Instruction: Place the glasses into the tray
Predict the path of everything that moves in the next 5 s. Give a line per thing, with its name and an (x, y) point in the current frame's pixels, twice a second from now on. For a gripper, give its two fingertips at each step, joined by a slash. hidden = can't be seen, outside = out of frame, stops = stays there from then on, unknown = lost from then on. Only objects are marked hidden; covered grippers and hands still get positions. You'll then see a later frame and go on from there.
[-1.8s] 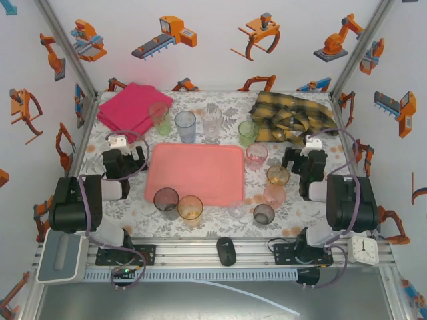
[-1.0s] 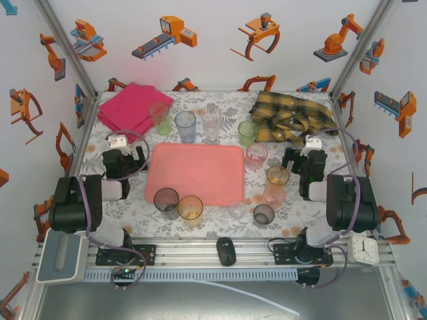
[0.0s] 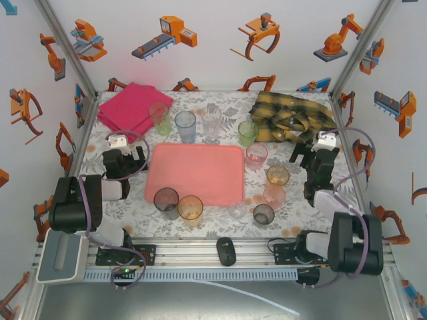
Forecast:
robot's left gripper: (121, 153)/(142, 150) (118, 146)/(140, 143) (121, 149)/(142, 147) (118, 145)/(140, 142) (127, 132)/(147, 141) (152, 171)/(164, 183) (132, 150)/(154, 159) (130, 146)/(152, 152) stops
robot's right gripper: (302, 142)/(325, 148) (311, 134)/(335, 144) (310, 139)/(334, 150) (310, 134)/(335, 144) (281, 136)/(301, 139) (231, 166)/(248, 162) (205, 187)/(218, 182) (196, 190)/(207, 185) (195, 190)/(204, 186) (196, 191)/(205, 187) (199, 191)/(204, 189)

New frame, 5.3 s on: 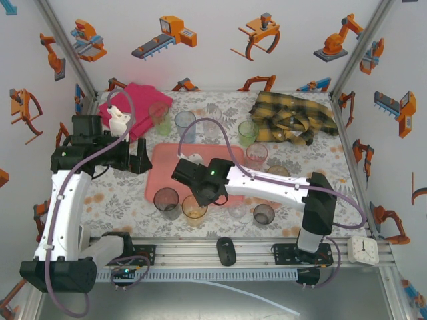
tall amber glass: (195, 210) (194, 208) (199, 196) (209, 177) (223, 158) (229, 149) (232, 146) (233, 147) stops
robot's left gripper: (129, 148)/(151, 154) (129, 148)/(151, 154) (128, 148)/(151, 154) (128, 146)/(150, 152) (128, 147)/(150, 153) (128, 148)/(150, 154) (128, 148)/(150, 155) (129, 149)/(151, 155) (129, 149)/(151, 155) (128, 149)/(150, 155) (120, 147)/(143, 152)
robot's right gripper: (200, 191)/(203, 190) (202, 188)/(202, 188) (206, 182)/(206, 182) (226, 151)/(226, 151) (235, 139)/(235, 139) (240, 132)/(240, 132) (244, 130)/(244, 130) (246, 132)/(246, 132) (243, 133)/(248, 132) (241, 130)/(252, 129) (223, 128)/(235, 125)

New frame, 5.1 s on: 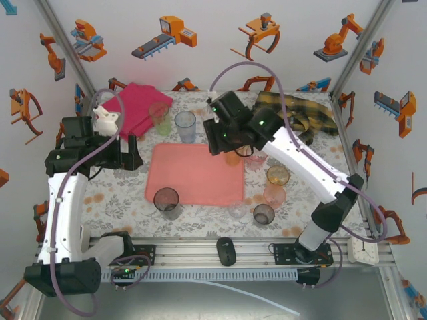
tall dark grey glass: (167, 203) (167, 203) (167, 203) (167, 203) (168, 203) (169, 203) (169, 202) (172, 194) (190, 184) (216, 176) (236, 170)
robot's left gripper: (116, 147)/(140, 150) (107, 147)/(133, 148) (107, 149)/(132, 148) (109, 148)/(134, 147) (109, 149)/(134, 149) (109, 151)/(134, 151) (108, 151)/(133, 151) (108, 150)/(133, 151) (108, 150)/(133, 151) (112, 148)/(136, 149) (112, 147)/(136, 147)
robot's right gripper: (210, 137)/(223, 134) (182, 166)/(195, 161) (172, 177)/(184, 172) (170, 183)/(180, 177) (171, 182)/(179, 178) (172, 183)/(178, 180) (175, 181)/(176, 181) (177, 178)/(177, 178) (197, 157)/(197, 157) (241, 152)/(241, 152) (248, 152)/(248, 152)

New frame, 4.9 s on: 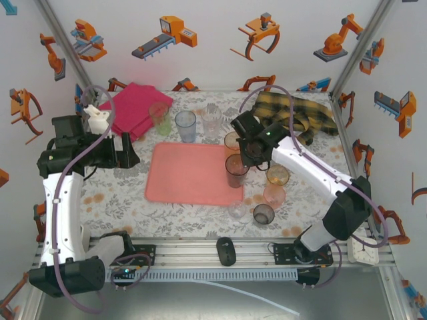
robot's right gripper: (248, 153)/(248, 153) (245, 152)/(245, 152) (244, 153)/(244, 153) (242, 154)/(245, 154) (238, 155)/(250, 154) (241, 124)/(256, 122) (226, 98)/(239, 96) (218, 105)/(230, 104) (219, 102)/(230, 102) (219, 107)/(229, 107) (223, 110)/(230, 109)

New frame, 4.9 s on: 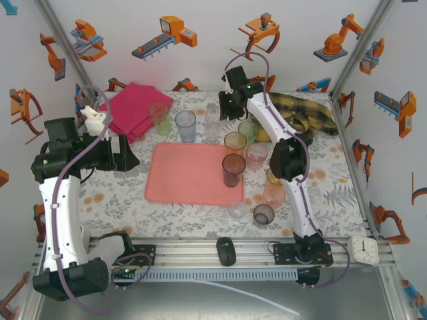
tall clear pinkish glass: (214, 123) (216, 125) (216, 122) (218, 109) (229, 101) (225, 139) (228, 172) (230, 179) (232, 184) stops
robot's right gripper: (222, 109)/(230, 109) (226, 110)/(228, 110) (225, 106)/(227, 106) (229, 91)/(231, 91) (246, 86)/(248, 85) (233, 131)/(235, 131) (236, 158)/(238, 158) (238, 162)/(240, 161) (241, 166)/(243, 166) stops

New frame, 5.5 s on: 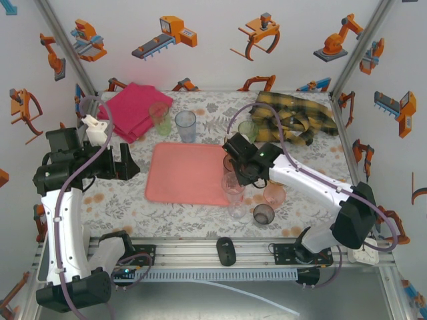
robot's right gripper: (240, 171)/(242, 170) (240, 172)/(242, 171) (238, 172)/(244, 171) (236, 172)/(245, 169) (238, 164)/(248, 161) (212, 129)/(224, 126) (191, 116)/(202, 112) (195, 102)/(206, 100) (191, 113)/(201, 111) (188, 108)/(198, 106) (192, 111)/(200, 110)

